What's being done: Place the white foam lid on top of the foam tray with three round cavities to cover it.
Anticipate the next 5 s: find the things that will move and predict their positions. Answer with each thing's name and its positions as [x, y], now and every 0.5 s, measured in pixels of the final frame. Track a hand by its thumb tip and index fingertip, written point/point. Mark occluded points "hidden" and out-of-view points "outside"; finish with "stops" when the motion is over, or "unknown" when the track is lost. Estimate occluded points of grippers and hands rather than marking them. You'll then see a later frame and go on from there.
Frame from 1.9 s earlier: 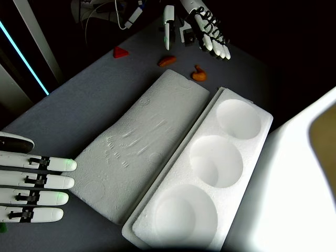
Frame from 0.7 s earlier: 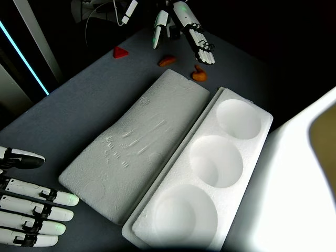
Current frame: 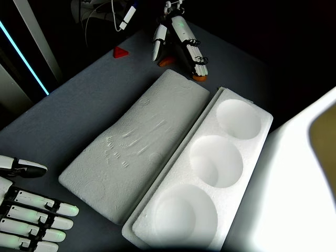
white foam lid: [135, 148] [135, 148] [136, 147] [133, 145] [129, 142] [136, 140] [160, 145] [185, 155] [196, 162] [204, 164] [206, 165]
left robot hand: [46, 170]/[78, 211] [56, 173]/[85, 219] [65, 170]/[95, 216] [63, 163]/[95, 210] [55, 156]/[87, 206] [47, 156]/[81, 216] [69, 162]/[109, 227] [93, 182]/[133, 247] [109, 197]/[151, 251] [122, 204]/[165, 251] [124, 204]/[167, 251]
right robot hand: [154, 60]/[200, 75] [154, 66]/[199, 81] [155, 69]/[200, 83] [154, 67]/[201, 81] [152, 64]/[199, 77] [162, 48]/[219, 49] [180, 50]/[243, 43] [193, 62]/[261, 55] [205, 73]/[272, 72] [213, 79]/[278, 79] [215, 78]/[278, 80]

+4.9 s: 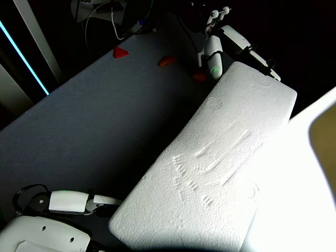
white foam lid: [207, 165] [203, 164] [202, 164] [201, 164] [201, 164] [200, 163] [200, 162] [200, 162] [204, 162] [208, 163] [211, 166]
left robot hand: [125, 205]/[167, 251] [121, 203]/[165, 251] [117, 204]/[161, 251] [113, 206]/[158, 251] [107, 212]/[149, 251] [103, 213]/[142, 251] [102, 210]/[142, 251] [103, 207]/[144, 251] [106, 206]/[146, 251] [109, 205]/[150, 251] [114, 207]/[157, 251]
right robot hand: [217, 79]/[280, 80] [206, 77]/[272, 78] [206, 79]/[267, 77] [204, 82]/[257, 76] [201, 82]/[250, 76] [201, 78]/[253, 72] [201, 74]/[257, 71] [200, 71]/[261, 70] [201, 71]/[264, 70] [204, 72]/[266, 71] [206, 77]/[267, 77]

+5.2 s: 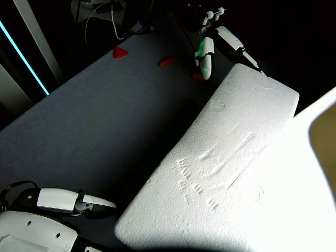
left robot hand: [116, 207]/[159, 251] [116, 206]/[159, 251] [114, 206]/[159, 251] [117, 204]/[162, 251] [116, 208]/[160, 251] [116, 205]/[162, 251] [111, 208]/[157, 251] [98, 216]/[140, 251] [77, 203]/[117, 242] [58, 155]/[102, 189] [53, 123]/[100, 143]
right robot hand: [206, 79]/[267, 78] [205, 81]/[260, 77] [201, 79]/[256, 72] [206, 75]/[263, 70] [204, 80]/[260, 74] [203, 81]/[257, 75] [201, 81]/[253, 74] [200, 78]/[249, 73] [195, 68]/[243, 64] [175, 51]/[230, 62] [153, 46]/[206, 62]

